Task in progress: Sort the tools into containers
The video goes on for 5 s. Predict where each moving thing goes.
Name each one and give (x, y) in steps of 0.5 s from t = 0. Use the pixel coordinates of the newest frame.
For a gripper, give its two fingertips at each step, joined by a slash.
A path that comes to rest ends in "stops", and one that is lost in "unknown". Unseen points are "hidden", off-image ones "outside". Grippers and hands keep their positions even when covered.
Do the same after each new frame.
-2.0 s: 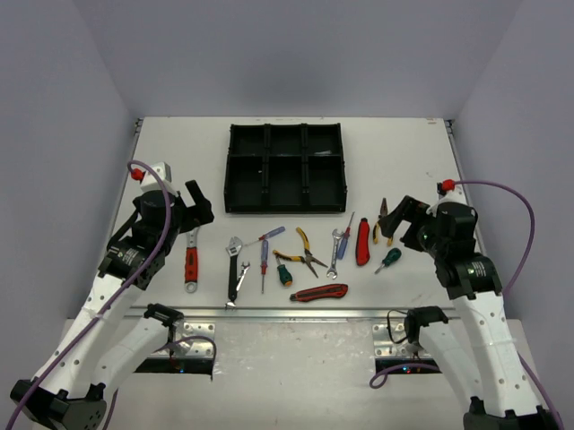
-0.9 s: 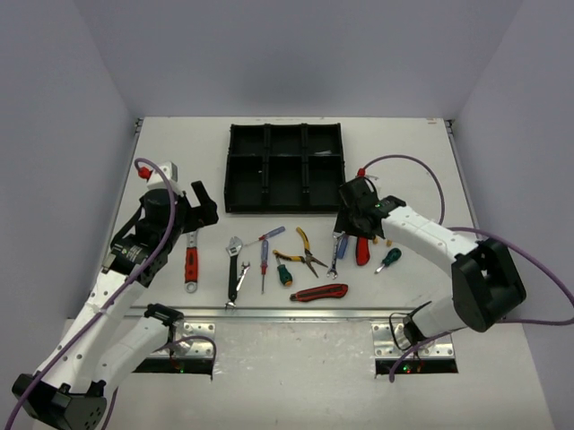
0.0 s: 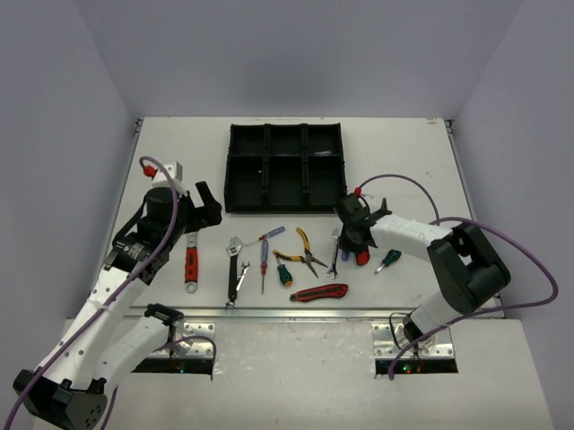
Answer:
blue and red screwdriver: (348, 239) (310, 228) (293, 232) (284, 187) (246, 142) (242, 133) (250, 143) (248, 148) stops
robot's left gripper: (185, 209)/(218, 206) (258, 206)/(274, 211) (292, 205)/(296, 207) (288, 166)/(288, 166) (226, 110)/(226, 110) (230, 104)/(230, 104) (237, 119)/(252, 112) (204, 124)/(234, 112) (166, 199)/(200, 191) (161, 211)/(196, 202) (162, 211)/(197, 203)
robot's right gripper: (344, 248)/(347, 249) (308, 242)/(310, 241) (295, 248)/(296, 246) (306, 232)/(328, 225) (339, 231)/(366, 228) (340, 236)/(368, 233) (334, 241)/(362, 238) (298, 228)/(326, 225) (257, 247)/(269, 244) (262, 259)/(272, 257) (265, 258)/(268, 258)

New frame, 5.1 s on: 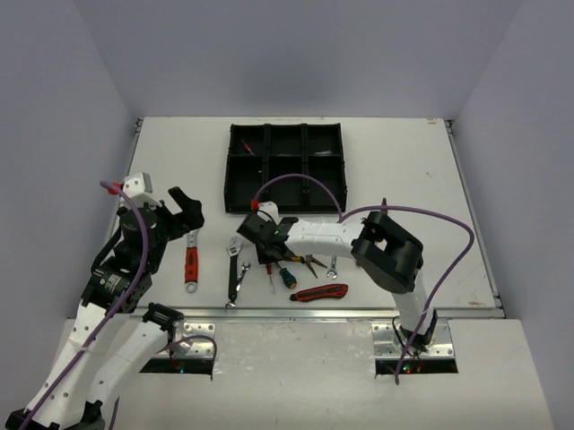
blue and red screwdriver: (268, 263) (278, 251) (291, 243) (291, 247) (256, 170) (234, 116) (249, 136) (250, 143) stops
robot's left gripper: (165, 211)/(199, 203) (244, 221)/(261, 221) (279, 228)/(288, 230) (288, 223)/(290, 223) (244, 156)/(247, 154) (219, 96)/(222, 94) (237, 115)/(245, 111) (217, 113)/(244, 99) (169, 173)/(202, 168) (172, 204)/(206, 201) (174, 204)/(207, 201)
robot's right gripper: (265, 258)/(268, 258) (279, 242)/(282, 241) (284, 238)/(287, 236) (281, 240)/(285, 238) (306, 233)/(336, 223) (329, 238)/(360, 229) (325, 242)/(356, 232) (297, 231)/(324, 218) (266, 244)/(273, 221) (266, 247)/(265, 232) (265, 240)/(265, 238)

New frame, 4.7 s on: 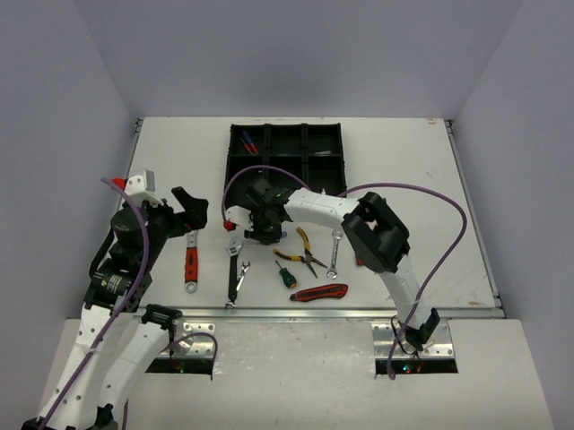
small blue and red screwdriver: (268, 238) (267, 229) (255, 170) (250, 128) (249, 125) (255, 136) (258, 141) (261, 145) stops
stubby green screwdriver: (287, 276) (287, 276) (287, 276) (287, 276) (287, 276) (287, 276) (287, 276) (287, 276) (287, 276) (284, 261) (279, 186)
robot's left gripper: (173, 205)/(206, 201) (174, 204)/(207, 201) (155, 207)/(189, 199) (152, 211)/(186, 200) (160, 210)/(194, 202) (161, 210)/(195, 202) (158, 211)/(192, 201) (152, 213)/(186, 201) stops
robot's right gripper: (266, 243)/(266, 239) (266, 239)/(266, 237) (248, 181)/(249, 179) (253, 128)/(254, 127) (245, 112)/(247, 111) (243, 131)/(255, 124) (272, 114)/(302, 103) (291, 244)/(319, 231) (282, 281)/(299, 270) (280, 279)/(283, 276) (271, 187)/(276, 185)

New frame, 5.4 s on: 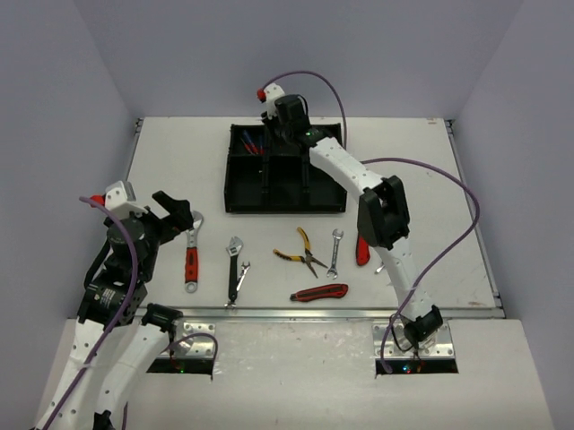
stubby green screwdriver: (274, 131) (280, 145) (281, 150) stops
stubby green screwdriver: (389, 259) (389, 259) (389, 259) (389, 259) (389, 259) (387, 258) (381, 248) (354, 206) (307, 149) (290, 135) (287, 141)
robot's left gripper: (153, 213)/(187, 202) (157, 213)/(190, 203) (158, 213)/(192, 203) (158, 212)/(192, 203) (157, 212)/(191, 203) (158, 212)/(192, 203) (160, 211)/(194, 203) (161, 211)/(194, 203) stops
robot's right gripper: (273, 132)/(278, 130) (286, 139)/(291, 136) (295, 122)/(324, 111) (367, 220)/(397, 232) (383, 251)/(406, 266) (381, 252)/(397, 263) (386, 255)/(393, 260) (341, 184)/(348, 187) (286, 124)/(293, 123) (281, 131)/(289, 128) (287, 103)/(316, 94)

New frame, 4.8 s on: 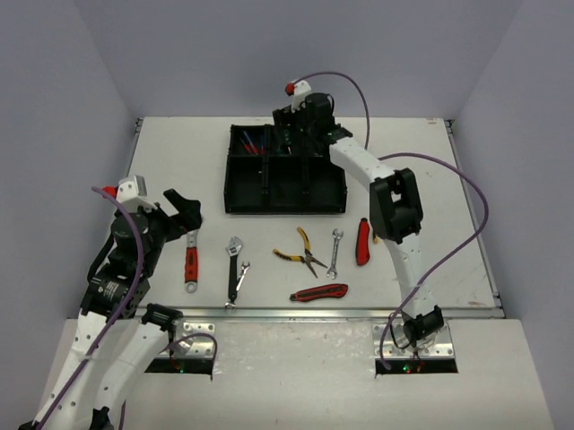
red utility knife: (362, 242) (362, 242) (362, 242) (362, 242) (360, 241) (359, 236) (340, 185) hidden hidden hidden (317, 142)
robot's right gripper: (275, 128)/(299, 118) (319, 166)/(348, 158) (337, 226)/(366, 229) (340, 229)/(370, 233) (351, 249)/(377, 251) (353, 248)/(362, 249) (343, 194)/(352, 193) (318, 127)/(325, 122) (318, 130)/(333, 118) (319, 135)/(340, 121) (303, 282)/(311, 251)

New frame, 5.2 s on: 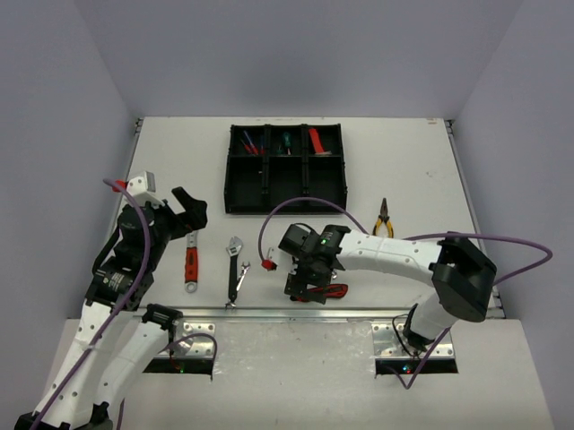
red and black utility knife: (320, 293) (320, 292) (320, 287) (308, 221) (314, 133) (318, 137) stops
robot's right gripper: (315, 300)/(321, 271) (320, 303)/(324, 278) (320, 297)/(322, 289) (307, 211)/(312, 203) (316, 124)/(323, 120) (314, 140)/(327, 131) (324, 121)/(354, 110) (336, 197)/(366, 201) (335, 225)/(366, 230) (327, 244)/(349, 247) (324, 247)/(336, 249)

